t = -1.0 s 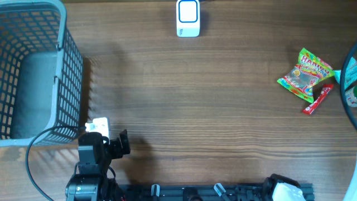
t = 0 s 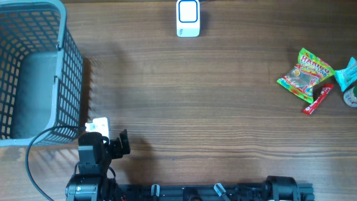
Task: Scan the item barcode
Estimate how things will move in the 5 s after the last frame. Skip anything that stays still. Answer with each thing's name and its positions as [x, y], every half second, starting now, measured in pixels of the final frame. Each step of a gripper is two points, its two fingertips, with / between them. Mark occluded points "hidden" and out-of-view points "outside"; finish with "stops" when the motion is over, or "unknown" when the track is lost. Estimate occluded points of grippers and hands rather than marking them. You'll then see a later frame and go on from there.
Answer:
robot's left gripper: [97, 135]/[125, 132] [97, 135]/[125, 132] [97, 135]/[125, 132] [97, 135]/[125, 132] [97, 135]/[125, 132] [97, 135]/[125, 132] [97, 135]/[125, 132] [89, 104]/[120, 103] [93, 107]/[124, 107] stops
robot's right gripper: outside outside outside [287, 111]/[297, 122] [295, 97]/[315, 106] [273, 98]/[296, 105] [270, 99]/[294, 105] [270, 99]/[294, 105] [270, 99]/[294, 105] [270, 99]/[294, 105] [272, 98]/[298, 105]

